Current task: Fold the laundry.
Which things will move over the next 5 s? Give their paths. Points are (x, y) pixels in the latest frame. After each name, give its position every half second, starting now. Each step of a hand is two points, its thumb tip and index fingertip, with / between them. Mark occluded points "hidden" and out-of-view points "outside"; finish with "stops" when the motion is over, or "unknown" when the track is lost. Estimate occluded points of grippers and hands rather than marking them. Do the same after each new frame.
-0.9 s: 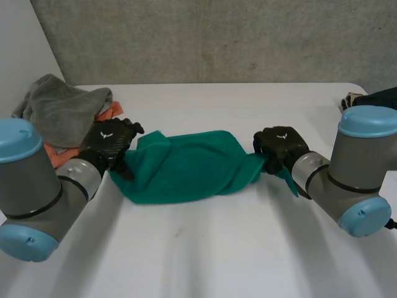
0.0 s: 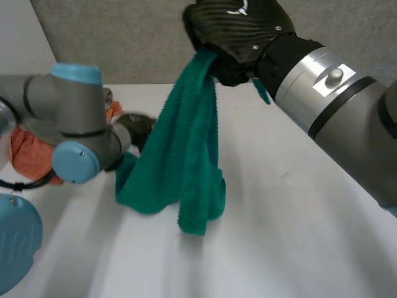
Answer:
green towel: (181, 159) (192, 152) (202, 145) (203, 154) (201, 183) (201, 188) (201, 188) (198, 154) (191, 105) (195, 85) (223, 141)
left robot hand: (136, 162)/(154, 136) (136, 181)/(151, 155) (136, 200)/(148, 173) (132, 149)/(138, 132) (150, 149)/(162, 114) (140, 204)/(163, 161) (146, 239)/(165, 207) (131, 147)/(143, 125) (112, 49)/(117, 34) (109, 67)/(109, 54) (120, 114)/(124, 99)
right robot hand: (218, 70)/(202, 50) (232, 67)/(218, 47) (246, 65)/(235, 45) (285, 94)/(275, 79) (267, 141)/(258, 128) (274, 149)/(267, 136) (275, 152)/(268, 139) (279, 116)/(272, 102) (283, 81)/(275, 65) (284, 113)/(275, 91) (292, 181)/(284, 151)

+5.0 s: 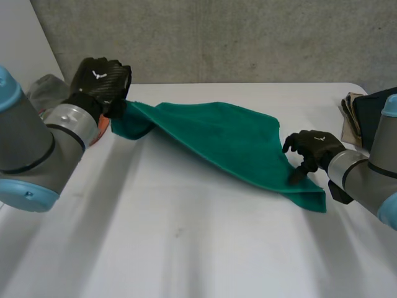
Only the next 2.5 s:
green towel: (223, 141) (219, 145) (213, 147) (207, 141) (198, 112) (216, 40)
left robot hand: (120, 114)/(124, 99) (116, 110)/(120, 97) (107, 110)/(110, 98) (87, 120)/(91, 109) (55, 60)/(58, 45) outside
right robot hand: (292, 181)/(284, 151) (307, 201)/(294, 166) (314, 206)/(301, 177) (334, 169)/(326, 155) (395, 64)/(386, 53) outside

